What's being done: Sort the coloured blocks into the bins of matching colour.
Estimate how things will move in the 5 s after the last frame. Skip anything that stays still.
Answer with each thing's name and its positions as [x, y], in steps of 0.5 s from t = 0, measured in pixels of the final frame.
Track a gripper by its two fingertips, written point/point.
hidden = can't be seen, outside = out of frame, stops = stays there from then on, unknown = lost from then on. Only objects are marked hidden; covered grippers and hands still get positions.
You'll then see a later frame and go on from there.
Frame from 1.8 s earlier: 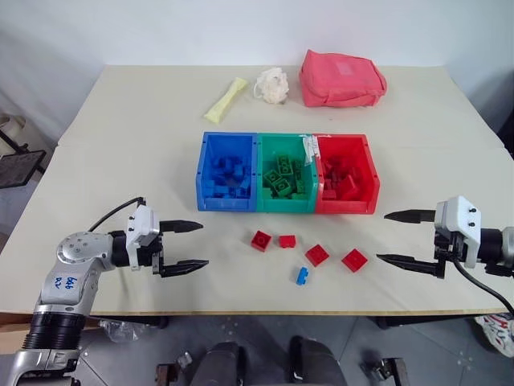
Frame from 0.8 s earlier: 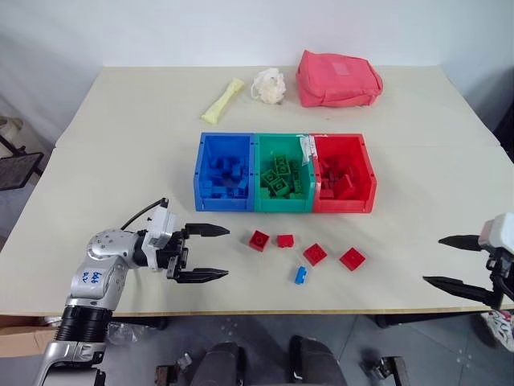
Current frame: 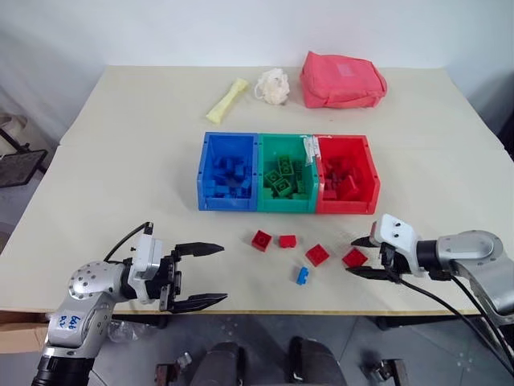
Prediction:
red square block: [354, 259] [340, 207] [340, 199] [341, 190] [341, 183] stops
red square block: [317, 255] [317, 255] [317, 255] [317, 255] [317, 255] [317, 252] [319, 230] [329, 189] [335, 171] stops
left gripper: [225, 249]/[228, 295] [225, 236]/[230, 281] [222, 232]/[226, 275] [219, 228]/[222, 269] [213, 229]/[216, 269] [204, 241]/[211, 283] [206, 238]/[213, 279] [211, 229]/[217, 269] [215, 228]/[218, 268] [217, 231]/[219, 271] [227, 238]/[230, 280]
right gripper: [350, 244]/[345, 269] [348, 202]/[337, 220] [357, 210]/[347, 235] [366, 218]/[358, 250] [358, 226]/[353, 262] [320, 232]/[317, 261] [319, 218]/[312, 240] [337, 172]/[321, 201] [351, 191]/[338, 227] [355, 238]/[352, 278] [345, 248]/[345, 291]

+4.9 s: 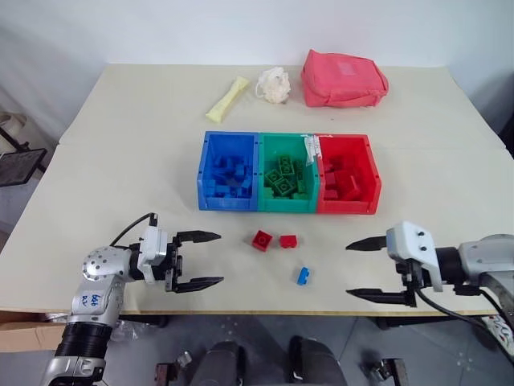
red square block: [341, 183] [341, 183] [341, 183] [345, 183] [352, 183] stops
small blue block: [302, 276] [302, 276] [302, 276] [305, 276] [308, 275] [312, 272] [302, 277] stops
left gripper: [222, 236]/[224, 278] [247, 246]/[252, 289] [272, 255]/[279, 300] [296, 257]/[304, 301] [314, 260]/[320, 298] [318, 263]/[320, 281] [291, 191]/[296, 205] [288, 190]/[294, 211] [294, 211]/[300, 243] [300, 232]/[305, 274] [309, 257]/[310, 286]
right gripper: [345, 248]/[345, 291] [342, 248]/[344, 290] [339, 248]/[342, 289] [348, 246]/[350, 286] [365, 243]/[364, 284] [369, 243]/[365, 282] [374, 218]/[365, 257] [373, 213]/[363, 252] [371, 215]/[361, 253] [369, 217]/[359, 255] [374, 228]/[365, 266]

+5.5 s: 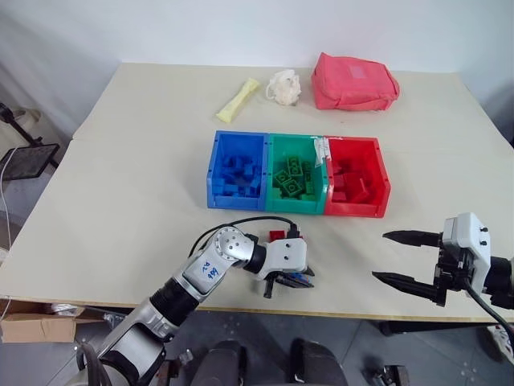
small blue block: [299, 277] [299, 254] [290, 191] [255, 168] [237, 172] [236, 175] stops
red square block: [276, 239] [276, 239] [276, 239] [276, 239] [276, 239] [276, 239] [276, 239] [276, 239] [292, 224] [332, 189] [355, 172]
left gripper: [315, 275]/[314, 286] [316, 253]/[317, 261] [305, 185]/[308, 193] [266, 162]/[271, 168] [245, 166]/[254, 182] [245, 200]/[255, 233] [259, 237]/[263, 275] [279, 231]/[285, 259] [301, 218]/[306, 235] [341, 180]/[349, 198] [366, 152]/[378, 177]
right gripper: [382, 235]/[372, 273] [386, 230]/[374, 268] [384, 219]/[371, 258] [375, 198]/[361, 236] [368, 187]/[355, 224] [365, 191]/[354, 228] [362, 200]/[353, 238] [365, 204]/[353, 241] [374, 203]/[359, 239] [391, 195]/[369, 230] [406, 191]/[377, 224]

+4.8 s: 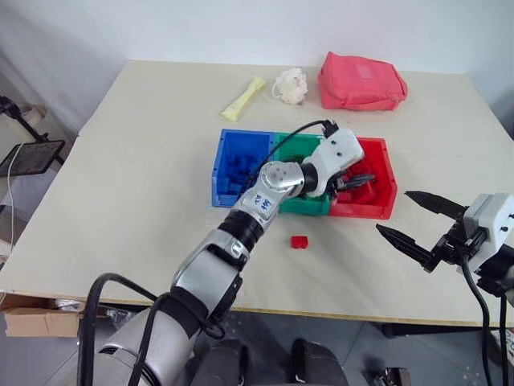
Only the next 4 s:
red square block: [359, 169] [350, 178] [341, 179] [340, 179] [340, 179] [340, 179] [343, 180] [346, 180] [349, 181]
small red block: [299, 242] [299, 242] [294, 241] [292, 241] [292, 241] [292, 241] [294, 240] [333, 192] [363, 162]
left gripper: [367, 159]/[376, 177] [364, 142]/[381, 176] [309, 186]/[320, 225] [282, 207]/[293, 245] [278, 218]/[289, 255] [284, 226]/[293, 261] [300, 235]/[304, 250] [337, 185]/[342, 201] [365, 145]/[376, 165]
right gripper: [405, 192]/[376, 225] [407, 189]/[378, 222] [388, 185]/[366, 219] [375, 195]/[359, 232] [371, 208]/[360, 247] [366, 225]/[361, 265] [380, 230]/[370, 269] [402, 212]/[379, 247] [428, 179]/[389, 207]

